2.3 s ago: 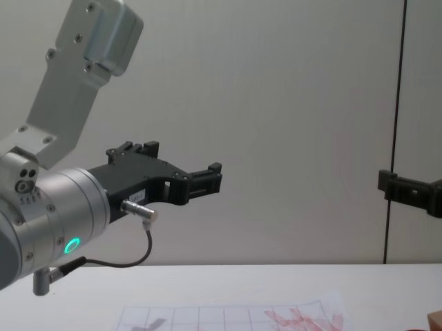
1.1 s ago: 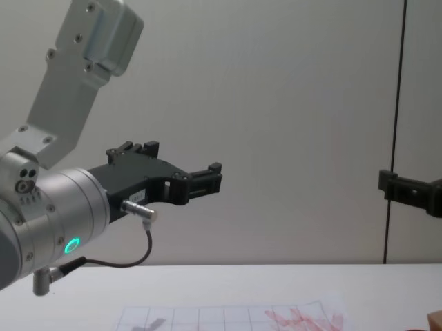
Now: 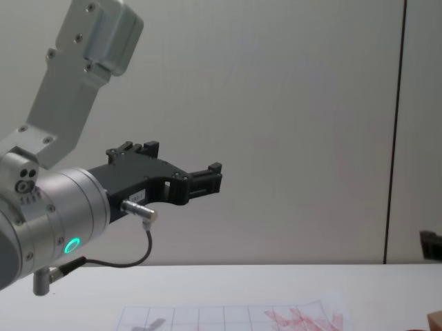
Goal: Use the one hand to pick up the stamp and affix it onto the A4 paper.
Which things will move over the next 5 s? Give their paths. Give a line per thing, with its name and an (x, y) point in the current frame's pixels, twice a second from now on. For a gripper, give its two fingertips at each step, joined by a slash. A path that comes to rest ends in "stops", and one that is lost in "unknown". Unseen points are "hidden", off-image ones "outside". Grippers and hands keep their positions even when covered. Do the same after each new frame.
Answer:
wooden stamp: (437, 323) (437, 323) (437, 323) hidden (437, 323) (437, 323) (437, 322) (437, 313) (434, 292) (432, 292) (434, 307)
robot's right gripper: (427, 232)/outside (427, 260)/outside (429, 288)/outside (428, 307)/outside (415, 312)/outside (413, 320)/outside (421, 317)/outside (429, 305)/outside (426, 267)/(441, 263) (422, 272)/(437, 269) (428, 285)/outside

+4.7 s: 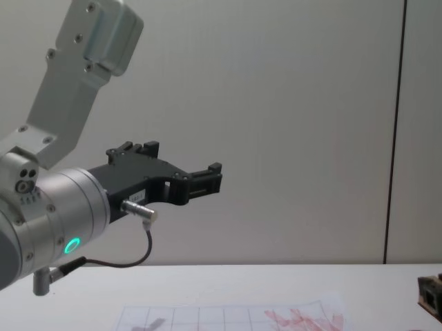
wooden stamp: (433, 298) (434, 312) (426, 322) (423, 327) (426, 329) (419, 310) (394, 265) (344, 283) (312, 318) hidden hidden
robot's right gripper: (425, 276)/(439, 274) (426, 292)/(440, 290) (414, 309)/(428, 307) (412, 320)/(426, 318) (418, 328)/(432, 326) (418, 309)/(432, 307) (387, 237)/(401, 234) (334, 249)/(348, 245) (299, 305)/(312, 300) outside outside

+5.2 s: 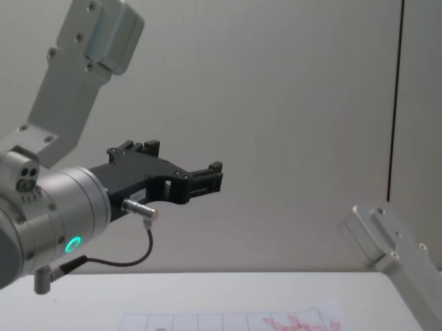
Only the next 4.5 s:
wooden stamp: hidden hidden hidden (294, 276) (353, 265) (404, 283) (423, 308) (429, 321) stops
A4 paper with grid and red marks: (232, 321) (229, 315) (226, 311) (229, 314) stops
robot's right gripper: outside outside (269, 319)/(282, 314) (279, 254)/(293, 250) (349, 247)/(363, 243) (399, 266)/(412, 262) (413, 296)/(426, 292) (415, 314)/outside (408, 293)/outside (423, 242)/outside

